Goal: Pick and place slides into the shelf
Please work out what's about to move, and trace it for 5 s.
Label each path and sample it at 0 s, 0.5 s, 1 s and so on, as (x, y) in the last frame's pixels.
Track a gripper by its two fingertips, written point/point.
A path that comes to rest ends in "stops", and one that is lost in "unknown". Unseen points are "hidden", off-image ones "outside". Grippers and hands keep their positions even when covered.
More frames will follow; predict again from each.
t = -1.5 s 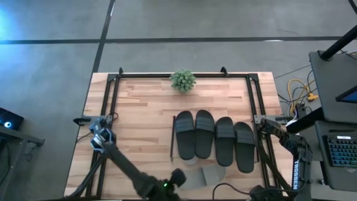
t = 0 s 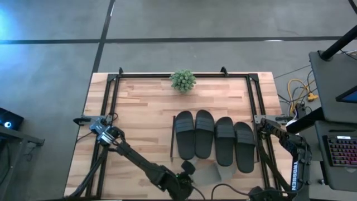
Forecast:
light grey slide sandal: (205, 175) (209, 174) (213, 173) (213, 173) (213, 172) (212, 167) (212, 163) (211, 162) stops
robot's left gripper: (193, 182)/(193, 182) (190, 193)/(190, 193) (185, 193)/(185, 193) (185, 186)/(185, 186) (187, 181)/(187, 181) (188, 179)/(188, 179) (192, 174)/(192, 174) (200, 178)/(200, 178) (194, 185)/(194, 185) (185, 191)/(185, 191) (189, 180)/(189, 180)
robot's right gripper: outside outside outside (228, 188)/(228, 188) (223, 176)/(223, 176) (219, 173)/(219, 173) (219, 185)/(219, 185) (220, 185)/(220, 185) (221, 181)/(221, 181) (217, 166)/(217, 166) (219, 174)/(219, 174)

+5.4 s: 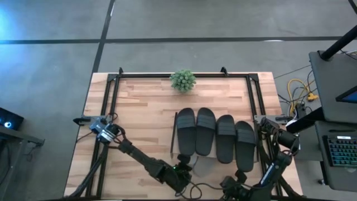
light grey slide sandal: (209, 157) (209, 157) (209, 157) (210, 156) (211, 154) (211, 152) (212, 150) (214, 151) (214, 149) stops
black slide sandal: (245, 146) (245, 146) (245, 146) (245, 146) (245, 146) (245, 146) (245, 147) (246, 154) stops
robot's left gripper: (193, 167)/(193, 167) (198, 172)/(198, 172) (183, 184)/(183, 184) (172, 189)/(172, 189) (172, 187)/(172, 187) (172, 186)/(172, 186) stops
robot's right gripper: (220, 185)/(220, 185) (220, 185)/(220, 185) (205, 184)/(205, 184) (206, 176)/(206, 175) (211, 171)/(211, 171) (211, 165)/(211, 165) (210, 164)/(210, 164) (211, 175)/(211, 175) (216, 176)/(216, 176) (210, 183)/(210, 183) (209, 173)/(209, 173)

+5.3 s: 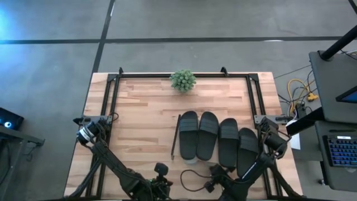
robot's left gripper: (173, 183)/(173, 183) (174, 182)/(174, 182) (184, 196)/(184, 196) (176, 192)/(176, 192) outside (170, 152)/(170, 152) (158, 110)/(158, 110) (153, 102)/(153, 102) (154, 106)/(154, 106) (149, 112)/(149, 112) (148, 112)/(148, 112)
robot's right gripper: (210, 168)/(210, 168) (206, 185)/(206, 185) outside outside outside (218, 145)/(218, 145) (221, 110)/(221, 109) (225, 105)/(225, 105) (227, 104)/(227, 104) (225, 107)/(225, 107) (224, 108)/(224, 107)

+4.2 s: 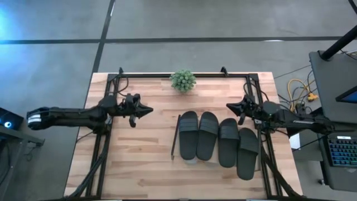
robot's right gripper: (226, 105)/(226, 105) (224, 108)/(224, 107) (225, 105)/(225, 105) (229, 101)/(229, 100) (226, 104)/(227, 104) (227, 103)/(227, 103) (226, 115)/(226, 115) (226, 117)/(226, 117) (229, 103)/(229, 103) (226, 110)/(226, 110) (226, 108)/(226, 108)

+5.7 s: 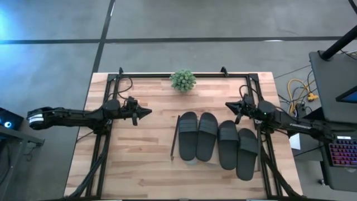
robot's left gripper: (151, 109)/(151, 109) (151, 107)/(151, 107) (151, 107)/(151, 107) (152, 107)/(152, 107) (152, 107)/(152, 107) (152, 108)/(152, 108) (153, 109)/(153, 109) (155, 113)/(155, 113) (154, 118)/(154, 118) stops

